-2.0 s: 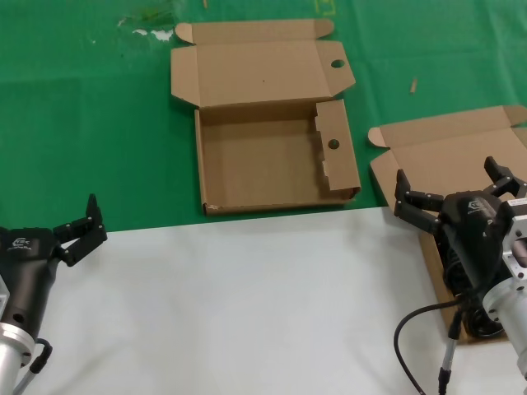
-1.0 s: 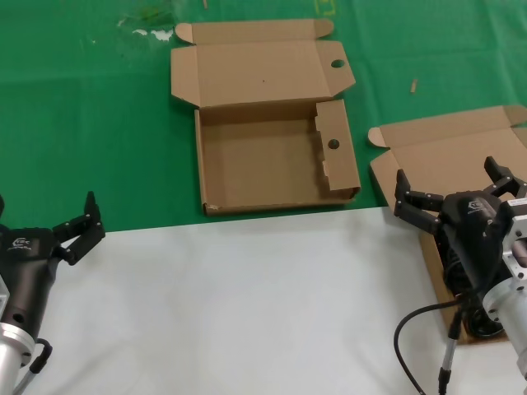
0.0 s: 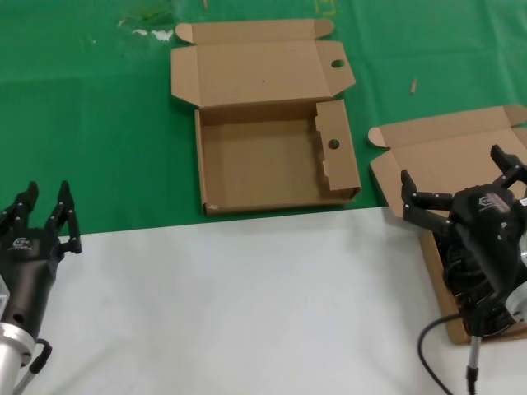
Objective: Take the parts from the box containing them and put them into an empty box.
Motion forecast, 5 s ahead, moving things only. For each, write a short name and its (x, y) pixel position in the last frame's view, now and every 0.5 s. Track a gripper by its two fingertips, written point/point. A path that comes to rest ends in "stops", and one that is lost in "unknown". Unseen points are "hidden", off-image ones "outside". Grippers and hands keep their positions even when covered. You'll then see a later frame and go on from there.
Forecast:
robot's left gripper: (31, 185)/(62, 185) (42, 184)/(52, 183) stops
robot's right gripper: (405, 176)/(491, 151) (411, 171)/(492, 122) (414, 185)/(481, 115) (422, 189)/(474, 102) (431, 231)/(457, 138) (455, 244)/(465, 149) (469, 265)/(469, 171) (503, 291)/(499, 197) (525, 313)/(519, 220) (512, 312)/(510, 233) (500, 301)/(499, 246)

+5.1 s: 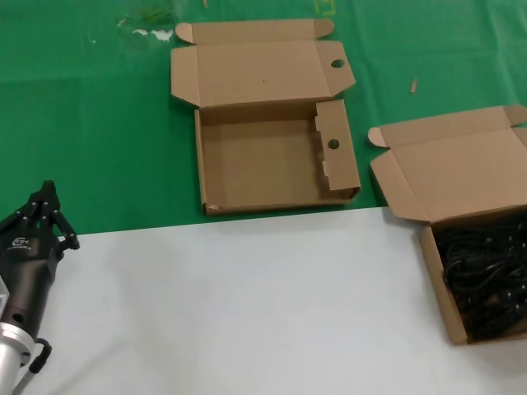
bundled black power cord: (491, 267) (487, 266) (467, 232) (421, 184) (336, 114) (305, 116) (286, 137) (268, 158) (264, 162) stops
robot's left gripper: (44, 183)/(50, 183) (44, 183)/(50, 183) (44, 183)/(50, 183) (44, 183)/(50, 183) (44, 183)/(50, 183) (44, 183)/(50, 183) (44, 183)/(50, 183) (44, 183)/(50, 183) (44, 183)/(50, 183) (41, 184)/(53, 183) (31, 185)/(62, 185)
robot's right gripper: (496, 296)/(496, 249) (489, 281)/(489, 263) (483, 252)/(483, 244) (432, 172)/(433, 164) (344, 104)/(346, 96) (273, 119)/(274, 111) (255, 144)/(255, 137) (254, 153)/(255, 141) (256, 135)/(261, 106) (251, 150)/(267, 86) (242, 154)/(277, 80)

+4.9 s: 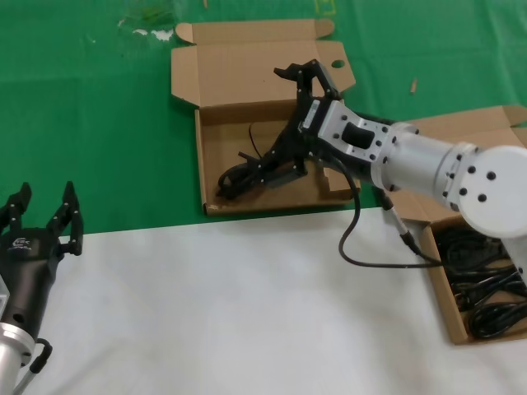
robot's left gripper: (31, 185)/(61, 185) (16, 189)/(74, 188) outside/(86, 194) outside/(89, 196) stops
robot's right gripper: (242, 155)/(273, 81) (250, 152)/(303, 80) (281, 147)/(351, 92) (333, 152)/(412, 118) (386, 170)/(470, 154) stops

